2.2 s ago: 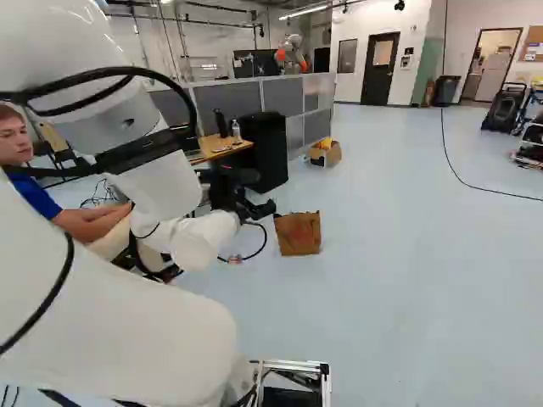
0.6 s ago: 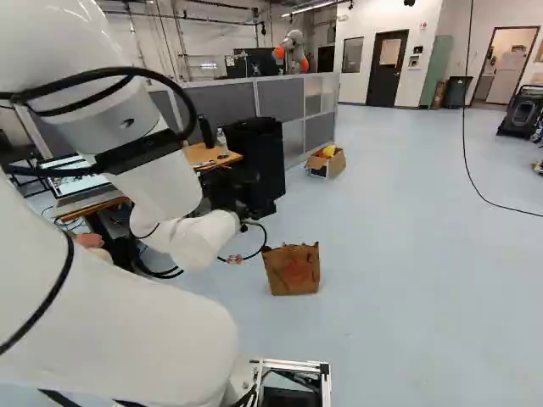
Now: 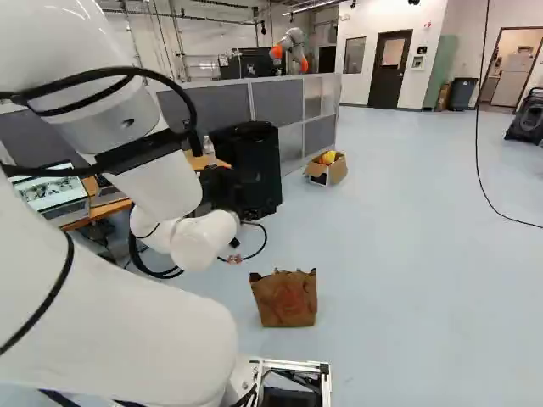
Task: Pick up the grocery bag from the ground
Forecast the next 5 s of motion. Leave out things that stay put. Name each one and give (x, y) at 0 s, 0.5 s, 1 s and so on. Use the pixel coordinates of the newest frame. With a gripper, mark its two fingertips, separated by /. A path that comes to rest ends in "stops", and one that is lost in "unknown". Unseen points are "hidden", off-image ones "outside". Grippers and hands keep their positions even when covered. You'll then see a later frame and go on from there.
brown paper grocery bag: (285, 298) (282, 309) stops
robot's right gripper: (235, 201)/(272, 202) (238, 196)/(275, 197) (244, 189)/(277, 190) (250, 199)/(281, 200) (252, 217)/(281, 218) (251, 243)/(281, 245) (252, 255)/(281, 257) (255, 264)/(281, 269) (260, 269)/(278, 285) (264, 277)/(275, 296) (265, 285)/(276, 305)

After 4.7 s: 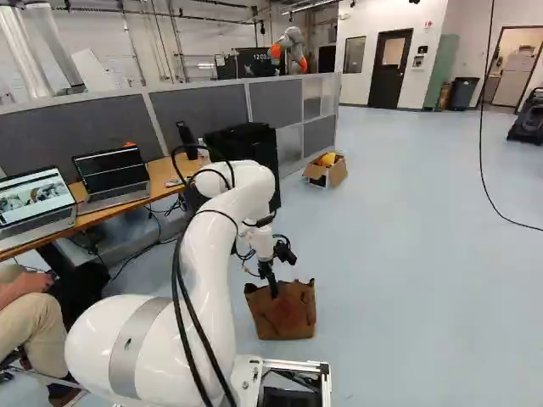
brown paper grocery bag: (282, 309) (281, 308) (281, 306) (280, 302) (279, 293) (277, 284) (277, 275) (277, 266) (277, 259) (277, 253) (277, 249)
robot's right gripper: (264, 280)/(275, 300) (267, 292)/(275, 307) (271, 301)/(271, 302) (270, 298)/(271, 299) (269, 290)/(270, 290) (269, 281)/(269, 282) (267, 272)/(268, 272) (266, 262)/(267, 262) (265, 251)/(265, 251) (265, 248)/(265, 249) (265, 243)/(265, 244)

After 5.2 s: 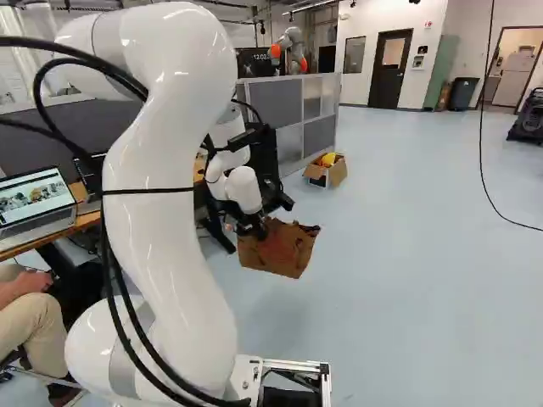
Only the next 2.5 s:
brown paper grocery bag: (277, 248) (276, 242) (273, 233) (275, 220) (274, 213) (272, 210)
robot's right gripper: (265, 241)/(265, 241) (263, 231)/(264, 231) (261, 218)/(262, 219) (259, 209)/(259, 209) (256, 203)/(257, 203) (255, 201)/(255, 201)

